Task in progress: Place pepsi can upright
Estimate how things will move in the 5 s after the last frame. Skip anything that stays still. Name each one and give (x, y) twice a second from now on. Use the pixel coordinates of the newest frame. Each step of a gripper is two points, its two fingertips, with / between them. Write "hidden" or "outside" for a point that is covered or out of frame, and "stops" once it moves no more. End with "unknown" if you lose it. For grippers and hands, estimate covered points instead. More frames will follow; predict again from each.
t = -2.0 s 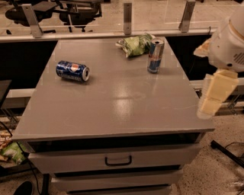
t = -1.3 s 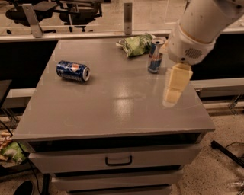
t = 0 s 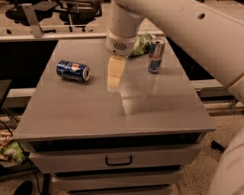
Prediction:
blue pepsi can: (73, 71) (73, 71) (73, 71) (73, 71) (73, 71) (73, 71) (71, 70) (68, 67) (65, 65) (67, 62) (69, 64)
robot gripper with yellow fingers: (112, 90)/(120, 49) (97, 90)/(106, 51) (87, 89)/(96, 52) (80, 88)/(89, 53) (75, 87)/(85, 53) (71, 86)/(82, 54) (70, 82)/(80, 56) (71, 77)/(78, 58) (72, 73)/(76, 60) (77, 69)/(72, 56) (81, 69)/(70, 57)

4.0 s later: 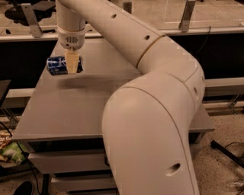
blue pepsi can: (65, 65) (67, 62) (69, 64) (71, 67) (71, 63) (71, 57) (71, 52) (70, 50) (69, 51) (69, 52) (69, 54)
robot gripper with yellow fingers: (72, 73)/(76, 60) (77, 69)/(72, 56) (81, 69)/(70, 57) (83, 70)/(69, 58) (83, 66)/(68, 55) (83, 59)/(67, 50) (83, 52)/(64, 45) (81, 47)/(60, 44) (79, 46)/(58, 46) (78, 46)/(57, 49) (76, 45)/(57, 51)

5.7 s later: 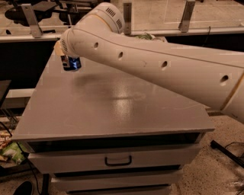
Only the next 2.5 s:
blue pepsi can: (69, 55) (66, 57) (65, 59) (65, 62) (67, 65) (72, 67)
robot gripper with yellow fingers: (73, 44)/(57, 53) (67, 45)/(54, 56) (63, 48)/(53, 60) (62, 51)/(54, 63) (63, 54)/(56, 65) (72, 53)/(51, 75)

